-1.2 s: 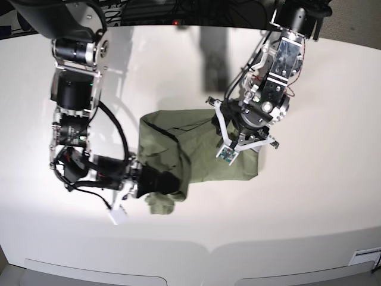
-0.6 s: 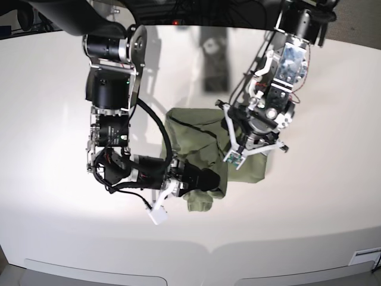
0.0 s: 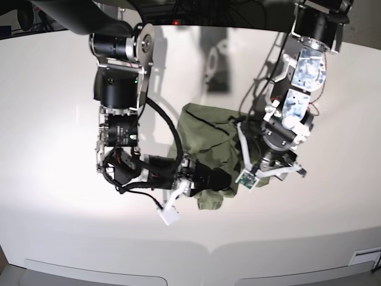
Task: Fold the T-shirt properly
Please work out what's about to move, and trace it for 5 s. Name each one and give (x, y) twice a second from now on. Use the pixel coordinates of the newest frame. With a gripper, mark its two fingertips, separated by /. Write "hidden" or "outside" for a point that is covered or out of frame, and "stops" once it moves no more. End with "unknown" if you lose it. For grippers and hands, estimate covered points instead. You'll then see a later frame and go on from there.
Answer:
olive green T-shirt: (223, 149) (226, 149) (226, 149) (227, 149) (228, 149) (230, 148) (238, 142) (246, 137) (250, 132) stops
robot's left gripper: (267, 173)/(251, 161) (317, 193)/(302, 182) (317, 193)/(302, 182) (318, 197)/(300, 189) (254, 156)/(236, 147) (259, 135)/(243, 126) (278, 142)/(263, 132) (287, 143)/(272, 133) (285, 143)/(271, 133) (292, 145)/(277, 136) (292, 172)/(276, 164)
robot's right gripper: (224, 190)/(223, 190) (230, 189)/(228, 189) (273, 172)/(262, 176) (262, 195)/(249, 201) (208, 205)/(194, 211) (202, 156)/(191, 166) (212, 131)/(202, 143) (229, 98)/(219, 111) (254, 94)/(245, 107) (251, 97)/(241, 111) (246, 140)/(234, 155)

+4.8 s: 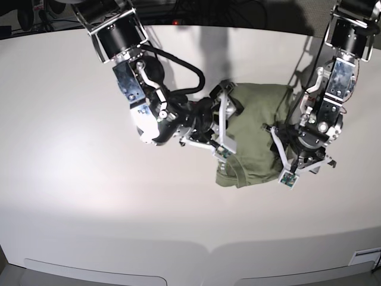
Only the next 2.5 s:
robot's left gripper: (294, 166)/(278, 158) (300, 182)/(280, 172) (346, 101)/(328, 95) (338, 2)/outside outside outside
robot's right gripper: (253, 110)/(243, 125) (188, 194)/(170, 205) (115, 98)/(97, 107) outside/(90, 1) outside outside

